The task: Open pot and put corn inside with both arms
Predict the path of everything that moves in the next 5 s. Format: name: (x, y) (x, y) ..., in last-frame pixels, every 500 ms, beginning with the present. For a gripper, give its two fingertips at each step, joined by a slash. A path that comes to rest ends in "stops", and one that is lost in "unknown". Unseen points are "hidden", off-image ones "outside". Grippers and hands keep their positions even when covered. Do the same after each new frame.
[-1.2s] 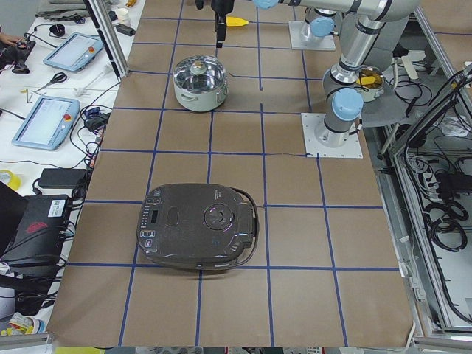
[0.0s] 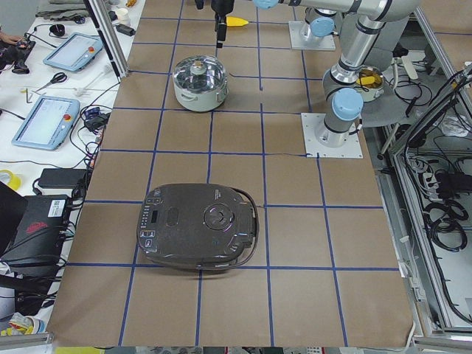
glass pot lid: (199, 73) (199, 73) (199, 73) (199, 73) (199, 73) (199, 73) (199, 73) (196, 71) (193, 70) (193, 90) (194, 119)
right gripper: (219, 48)/(220, 41) (214, 49)/(215, 41) (210, 50)/(211, 42) (204, 53)/(205, 45) (195, 63)/(197, 55) (195, 72)/(196, 64) (197, 74)/(198, 66) (194, 71)/(195, 64) (191, 67)/(192, 62) (190, 88)/(191, 83) (191, 117)/(191, 112)

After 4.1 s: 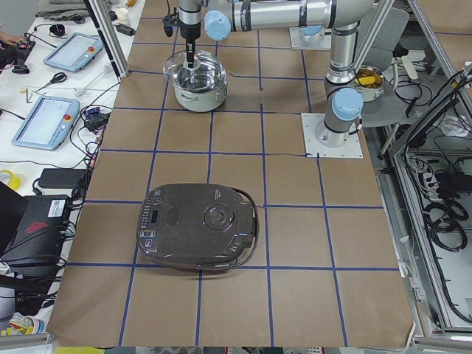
glass pot lid: (192, 69) (193, 97) (194, 126) (195, 148) (197, 152) stops
yellow corn cob: hidden hidden hidden (202, 14) (197, 35) (194, 49) hidden hidden hidden hidden (198, 85)
right gripper: (190, 66)/(191, 62) (191, 95)/(191, 90) (191, 124)/(192, 119) (191, 146)/(192, 141) (193, 151)/(194, 144) (194, 150)/(194, 143) (191, 139)/(192, 131) (193, 121)/(193, 112) (200, 94)/(201, 86) (208, 67)/(209, 59) (213, 49)/(214, 42)
left gripper: outside outside outside (197, 17)/(198, 12) (192, 38)/(192, 32) (189, 57)/(189, 51) (191, 72)/(192, 66) (192, 81)/(193, 75) outside outside outside

